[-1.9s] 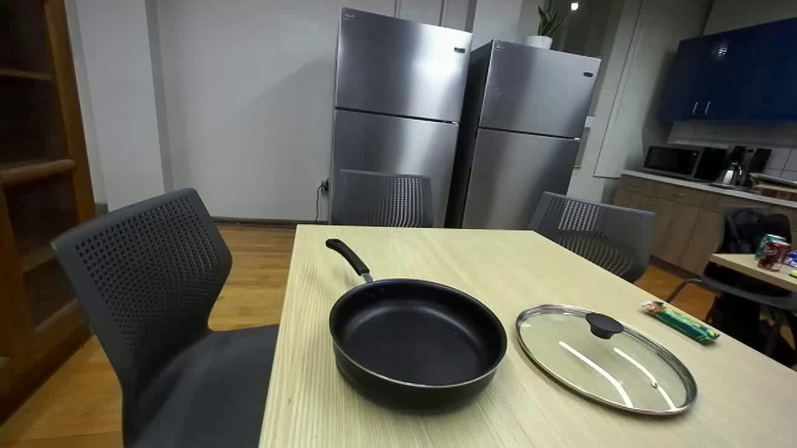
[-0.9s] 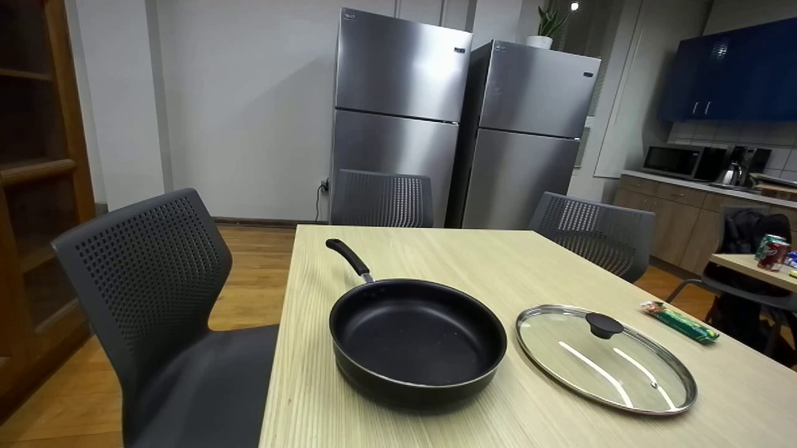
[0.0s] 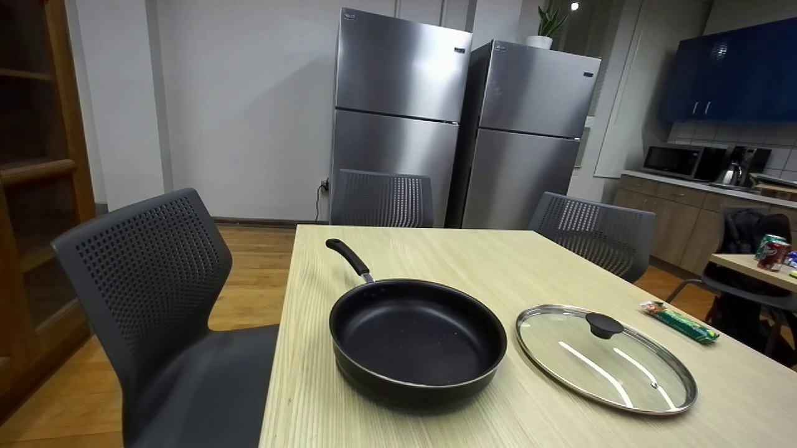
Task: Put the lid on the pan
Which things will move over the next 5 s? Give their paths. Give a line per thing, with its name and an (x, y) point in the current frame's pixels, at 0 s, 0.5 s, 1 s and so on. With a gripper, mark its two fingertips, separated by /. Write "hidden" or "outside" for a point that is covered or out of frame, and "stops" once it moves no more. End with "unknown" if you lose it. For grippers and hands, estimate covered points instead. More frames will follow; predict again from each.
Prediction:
gripper: outside outside outside outside (779, 113)/(691, 79) (761, 178)/(675, 148) (760, 208)/(673, 179) (761, 211)/(673, 181) (744, 224)/(661, 196) (713, 239)/(640, 216) (678, 268)/(612, 248)

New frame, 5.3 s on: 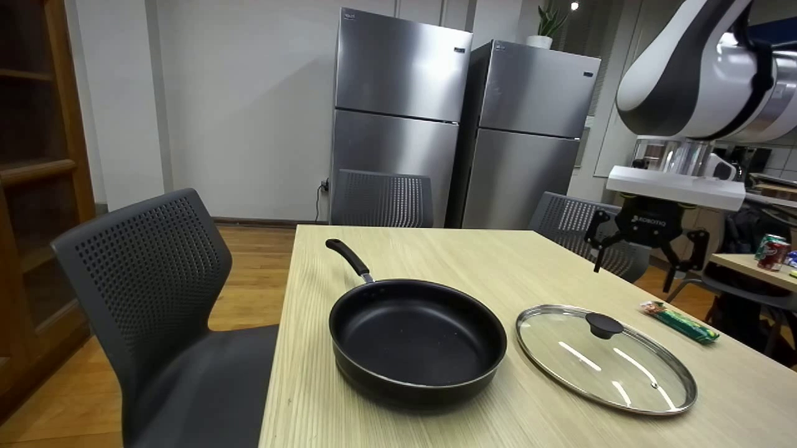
glass lid with black knob: (605, 358) (605, 358) (605, 358) (604, 358) (603, 357) (602, 355) (600, 330) (599, 305) (600, 285) (592, 270) (565, 272)
gripper: (663, 291)/(600, 273) (653, 319)/(592, 302) (640, 329)/(582, 311) (633, 335)/(576, 318) (621, 340)/(581, 328) (619, 338)/(581, 326) (615, 315)/(579, 304) (616, 289)/(580, 279) (616, 269)/(580, 260) (611, 251)/(573, 244) (585, 250)/(547, 244)

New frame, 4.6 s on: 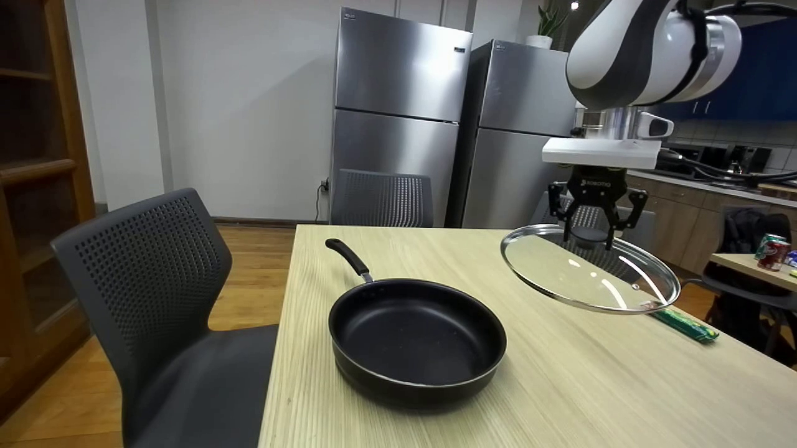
glass lid with black knob: (590, 268) (559, 273) (517, 285) (479, 293) (448, 296) (428, 307) (422, 315) (418, 322) stops
gripper: (607, 249)/(570, 242) (577, 251)/(539, 245) (536, 259)/(497, 254) (497, 265)/(458, 261) (468, 266)/(430, 263) (449, 276)/(412, 274) (440, 284)/(403, 281) (441, 294)/(404, 291) (437, 299)/(402, 295) (440, 294)/(396, 289) (443, 275)/(391, 269)

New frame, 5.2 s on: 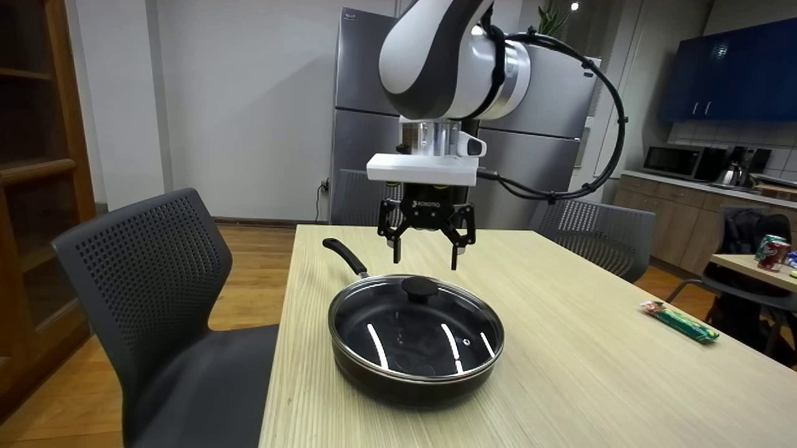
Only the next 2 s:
gripper: (451, 267)/(399, 262) (505, 256)/(447, 254) (575, 250)/(514, 253) (641, 260)/(576, 265) (649, 265)/(582, 270)

